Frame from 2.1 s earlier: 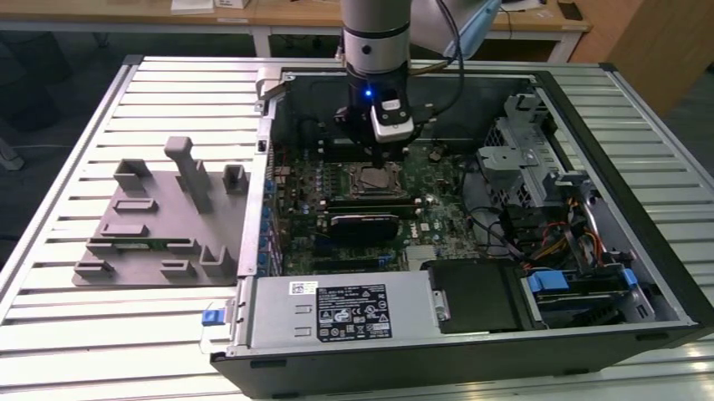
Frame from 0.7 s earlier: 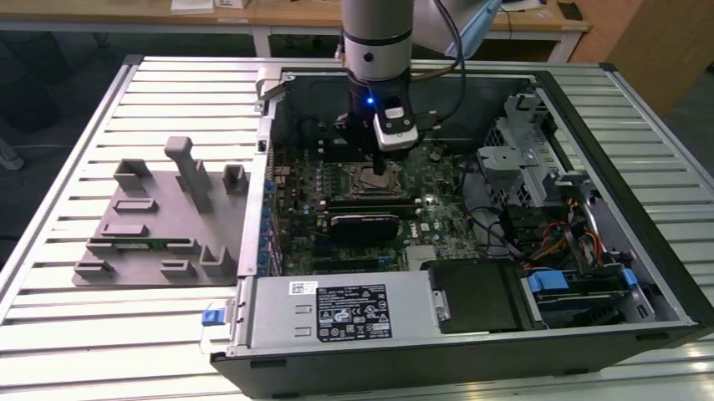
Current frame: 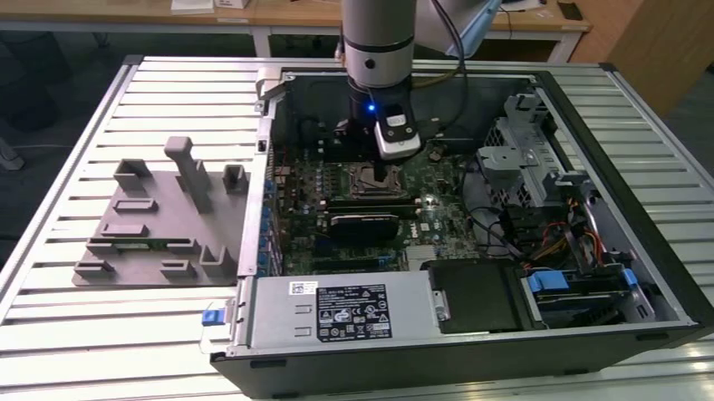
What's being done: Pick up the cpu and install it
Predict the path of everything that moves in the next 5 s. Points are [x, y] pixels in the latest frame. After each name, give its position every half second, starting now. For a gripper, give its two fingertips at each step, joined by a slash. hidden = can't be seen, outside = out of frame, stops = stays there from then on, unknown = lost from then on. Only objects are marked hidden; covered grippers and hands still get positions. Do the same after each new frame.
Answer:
gripper: [378, 183]/[377, 182] [378, 187]/[378, 187] [377, 190]/[377, 190] [377, 190]/[376, 190] [376, 190]/[376, 190] [375, 191]/[374, 191] [374, 191]/[373, 191] [370, 193]/[370, 193] stops

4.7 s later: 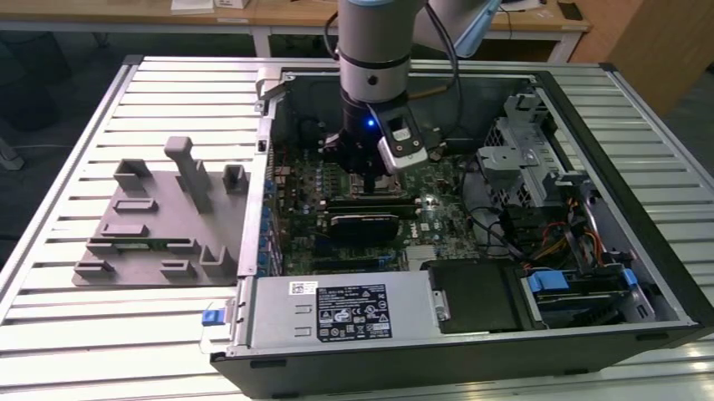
gripper: [367, 194]/[366, 194] [366, 195]/[365, 195] [365, 195]/[364, 195] [364, 196]/[364, 195] [359, 196]/[358, 196] [356, 198]/[356, 198] [355, 196]/[355, 196] stops

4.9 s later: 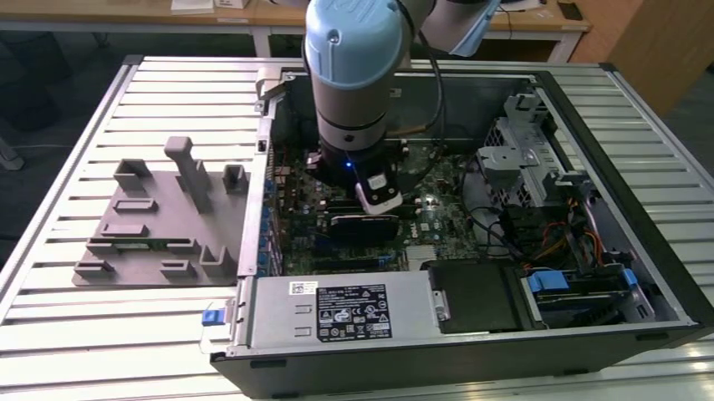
gripper: [350, 198]/[349, 198] [349, 198]/[349, 198] [349, 197]/[348, 197] [348, 199]/[347, 199] [348, 197]/[347, 197] [348, 192]/[348, 192] [348, 187]/[348, 187] [351, 189]/[351, 189] [363, 188]/[362, 188] [369, 184]/[368, 184] [371, 180]/[370, 180]

